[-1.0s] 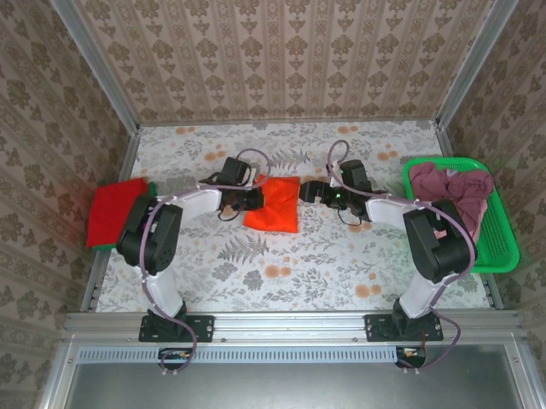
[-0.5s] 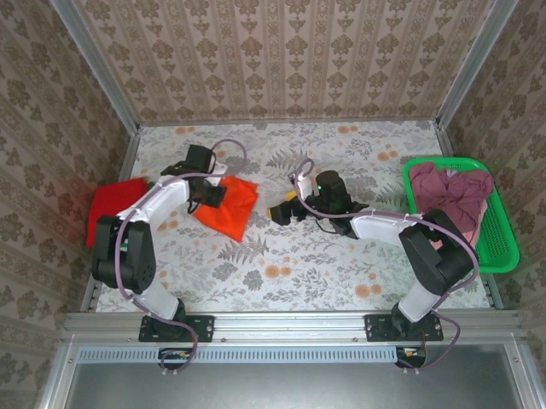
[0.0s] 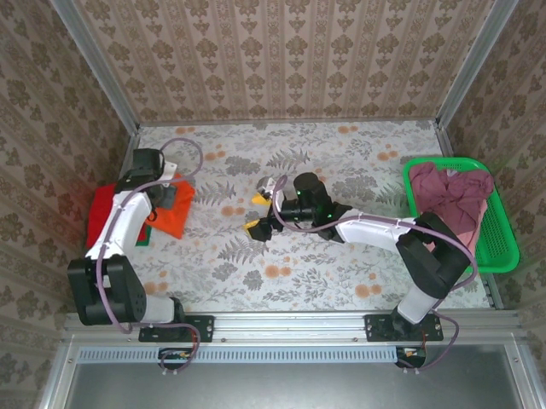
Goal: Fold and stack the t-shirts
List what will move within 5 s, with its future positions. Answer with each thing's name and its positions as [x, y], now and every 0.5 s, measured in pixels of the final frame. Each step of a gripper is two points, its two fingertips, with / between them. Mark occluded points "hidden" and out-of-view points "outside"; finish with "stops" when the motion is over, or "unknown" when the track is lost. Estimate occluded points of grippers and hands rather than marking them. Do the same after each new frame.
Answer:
folded orange t-shirt: [165, 206] [134, 207] [122, 208] [121, 209] [123, 210] [116, 211] [112, 212] stops
robot's left gripper: [160, 195]/[161, 195] [128, 192]/[129, 192] [115, 198]/[116, 198] [114, 198]/[116, 199] [110, 202]/[111, 203] [88, 199]/[123, 198] [98, 199]/[117, 190] [106, 212]/[123, 198] [152, 174]/[183, 169] [174, 199]/[202, 203] [168, 194]/[197, 195]
robot's right gripper: [244, 225]/[253, 201] [240, 227]/[249, 203] [240, 227]/[249, 204] [239, 227]/[248, 204] [239, 227]/[249, 206] [239, 229]/[250, 207] [240, 229]/[250, 207] [241, 227]/[252, 206] [288, 199]/[309, 183] [375, 190]/[406, 191] [375, 179]/[406, 182]

